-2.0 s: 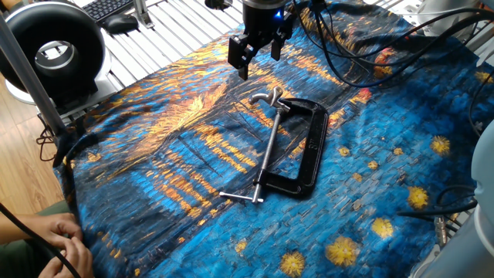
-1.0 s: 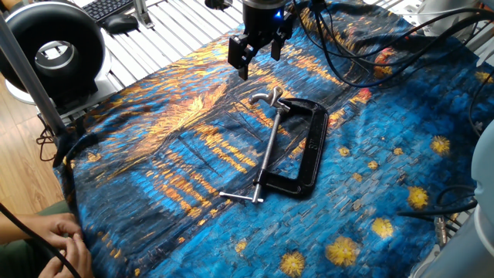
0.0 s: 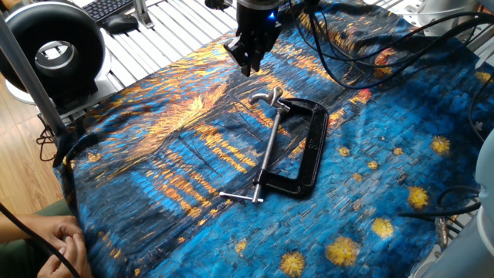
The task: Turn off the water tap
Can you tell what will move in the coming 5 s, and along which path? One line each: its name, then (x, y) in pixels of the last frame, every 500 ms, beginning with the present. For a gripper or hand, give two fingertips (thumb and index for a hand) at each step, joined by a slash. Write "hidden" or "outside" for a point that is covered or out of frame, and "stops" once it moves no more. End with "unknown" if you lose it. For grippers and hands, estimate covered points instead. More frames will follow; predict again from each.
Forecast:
gripper: (249, 72)/(249, 72) (247, 72)/(248, 72) (250, 75)/(250, 75) (251, 83)/(251, 82) (249, 86)/(250, 86) (257, 87)/(257, 87) (266, 88)/(267, 88) (272, 93)/(273, 93) (279, 100)/(280, 100) (278, 104)/(279, 104) (272, 104)/(273, 104)

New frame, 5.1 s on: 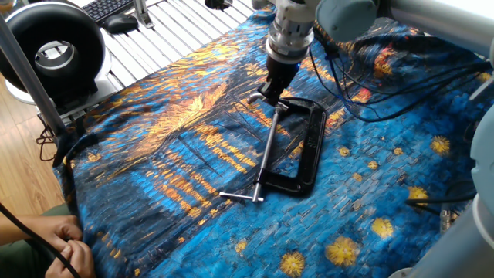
hand on the left: (70, 247)/(80, 237) (70, 248)/(78, 236) (75, 244)/(78, 235) (114, 224)/(119, 215) (169, 209)/(172, 198) (184, 209)/(187, 200) (184, 208)/(187, 200) stops
hand on the right: (66, 249)/(69, 241) (86, 229)/(106, 215) (249, 176)/(269, 177) stops
gripper: (271, 103)/(272, 103) (267, 96)/(267, 96) (260, 92)/(260, 92) (259, 94)/(260, 94) (270, 98)/(270, 98) (263, 107)/(263, 107) (259, 105)/(259, 105) (256, 98)/(257, 98) (255, 90)/(256, 89) (256, 83)/(256, 83) (259, 87)/(259, 87)

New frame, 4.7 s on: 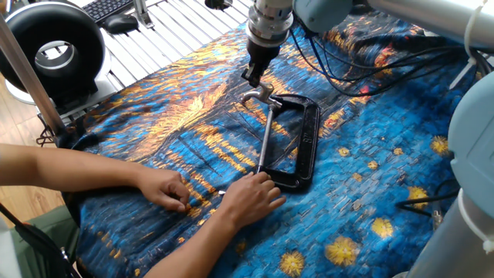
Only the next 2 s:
hand on the left: (184, 208)/(187, 200) (186, 203)/(190, 194) (194, 188)/(199, 178) (225, 130)/(231, 116) (244, 96)/(250, 80)
gripper: (256, 82)/(257, 82) (264, 89)/(264, 89) (287, 88)/(288, 88) (301, 86)/(301, 86) (301, 89)/(301, 89)

